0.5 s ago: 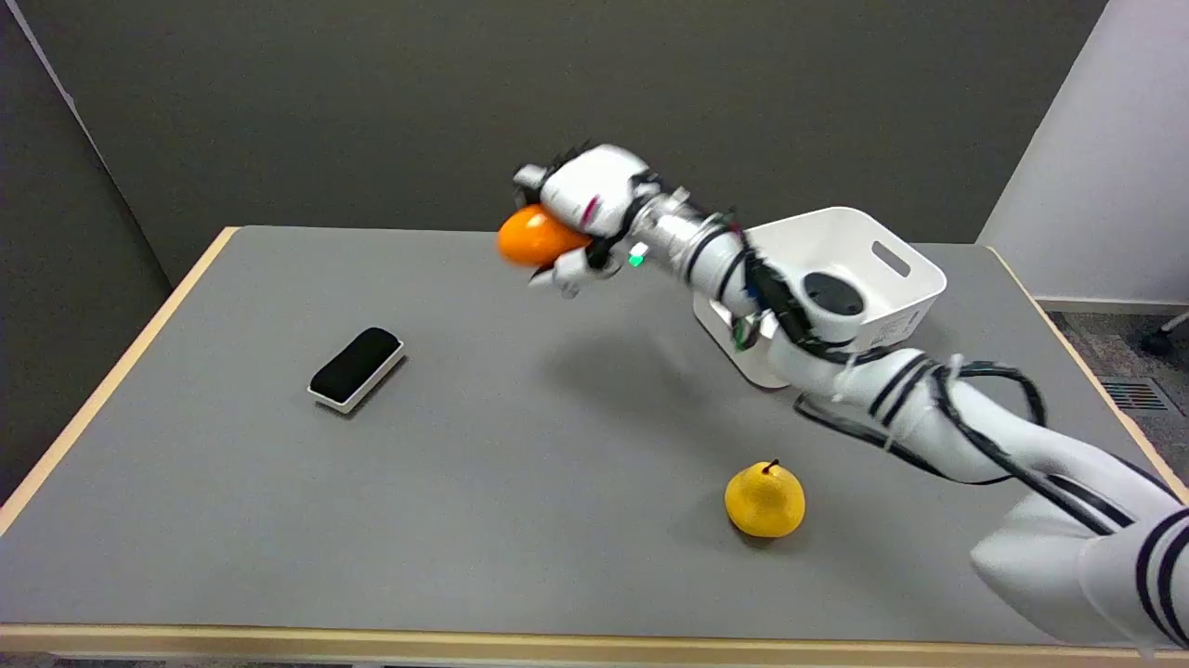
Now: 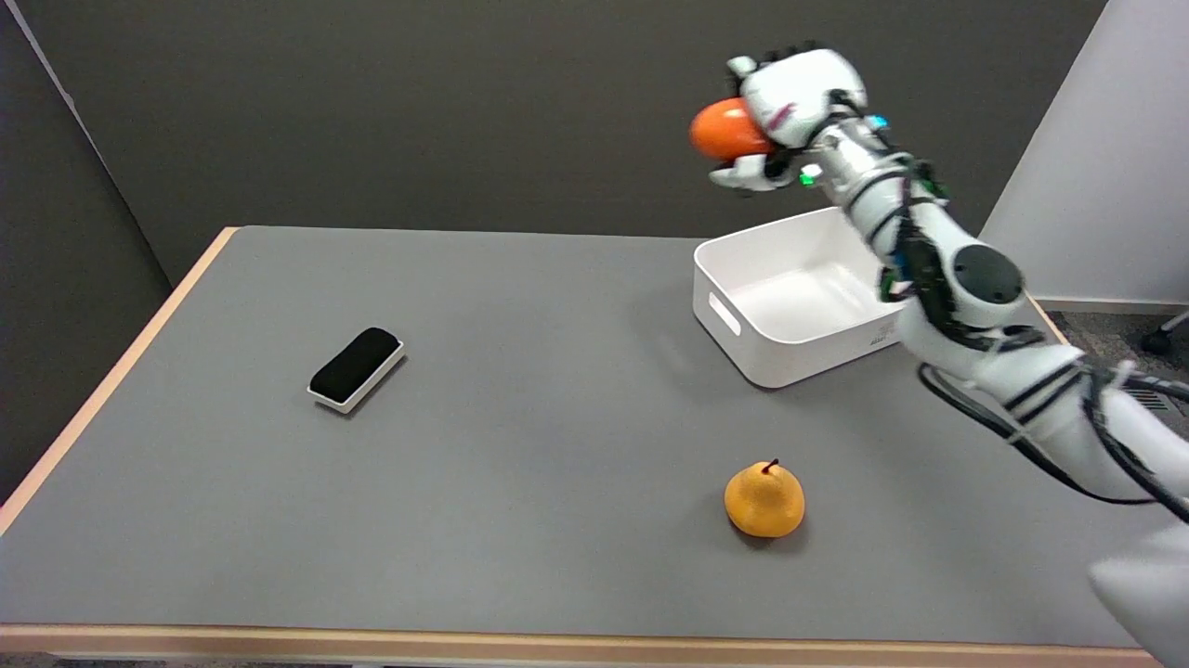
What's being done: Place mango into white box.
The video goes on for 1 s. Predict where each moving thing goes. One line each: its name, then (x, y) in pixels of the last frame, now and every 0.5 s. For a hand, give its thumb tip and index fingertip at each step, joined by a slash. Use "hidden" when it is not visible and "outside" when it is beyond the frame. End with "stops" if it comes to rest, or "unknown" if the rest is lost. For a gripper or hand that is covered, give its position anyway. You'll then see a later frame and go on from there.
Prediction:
orange mango: (736, 130) (830, 178) (816, 262)
white five-fingered robot hand: (711, 176)/(734, 95) (821, 217)/(838, 143) (801, 295)/(810, 228)

